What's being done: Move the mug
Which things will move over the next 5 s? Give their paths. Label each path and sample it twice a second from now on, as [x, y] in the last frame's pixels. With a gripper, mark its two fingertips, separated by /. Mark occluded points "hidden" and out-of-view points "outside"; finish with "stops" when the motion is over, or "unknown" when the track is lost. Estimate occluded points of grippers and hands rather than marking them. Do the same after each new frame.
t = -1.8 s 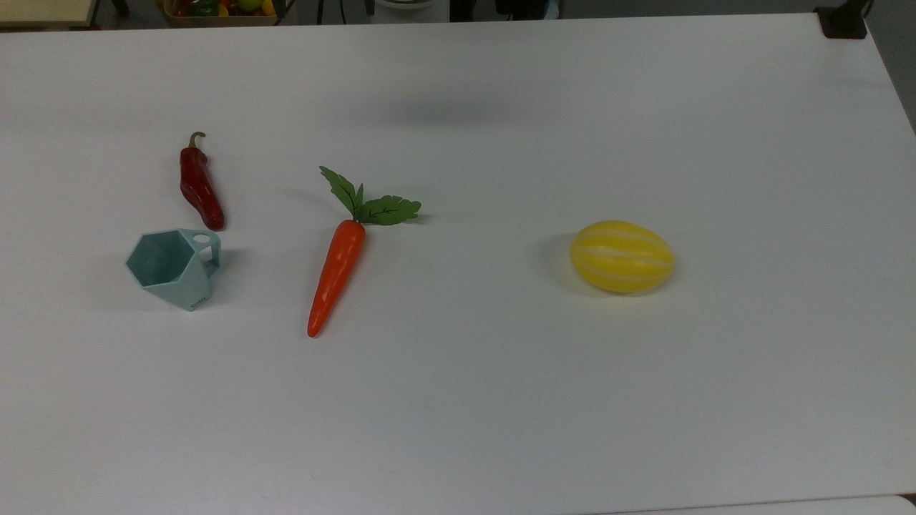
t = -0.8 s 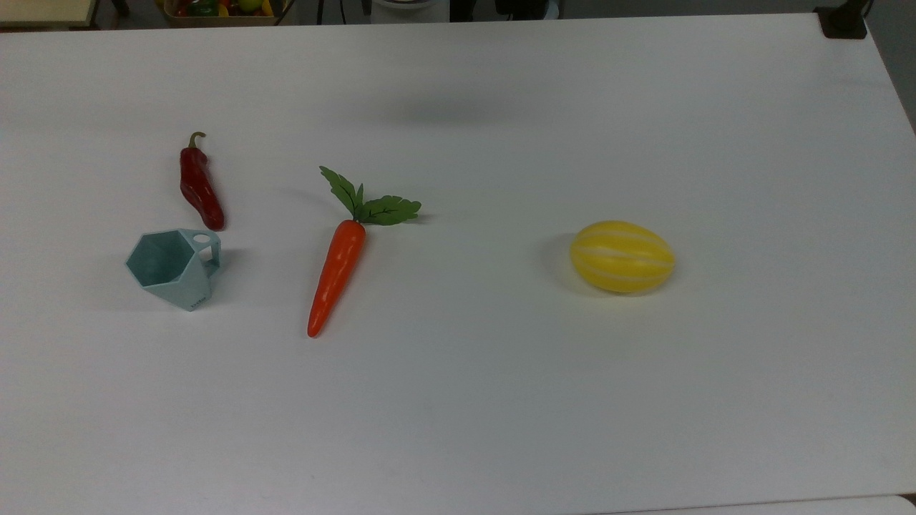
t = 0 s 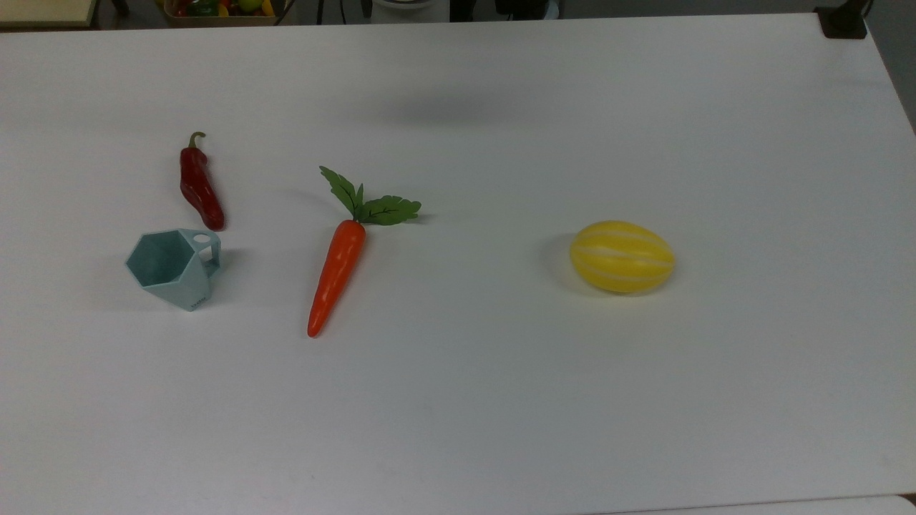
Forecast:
light blue hexagonal mug: [173, 267] [173, 267] [173, 267] [173, 267] [173, 267] [173, 267] [173, 267] [169, 266] [165, 267] [157, 273] [142, 268]
gripper: [281, 12]/[361, 12] [277, 5]/[343, 29] [232, 63]/[276, 101] [206, 127]/[244, 168] [178, 166]/[208, 209] [184, 203]/[215, 245] [195, 231]/[223, 264] [209, 250]/[222, 265] [208, 251]/[220, 264] [201, 262]/[210, 272] [192, 260]/[201, 270]

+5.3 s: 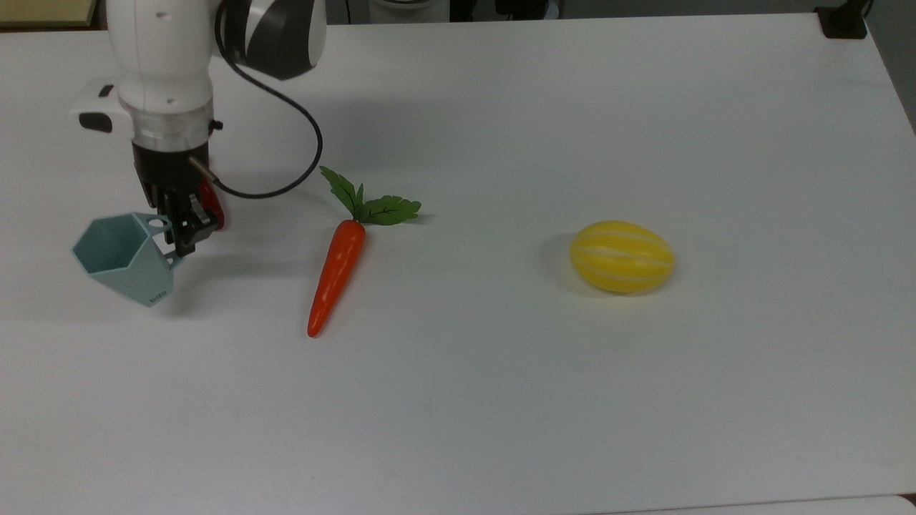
light blue hexagonal mug: [126, 257] [157, 197] [275, 108] [382, 65] [409, 81] [412, 113] [412, 128] stops
gripper: [177, 243]/[187, 254] [204, 183]/[216, 193] [304, 77]/[322, 82] [382, 36]/[400, 35] [399, 60]/[414, 57] [400, 93]/[414, 90] [399, 108]/[414, 105] [388, 110]/[425, 102] [375, 91]/[435, 82] [362, 11]/[435, 7] outside

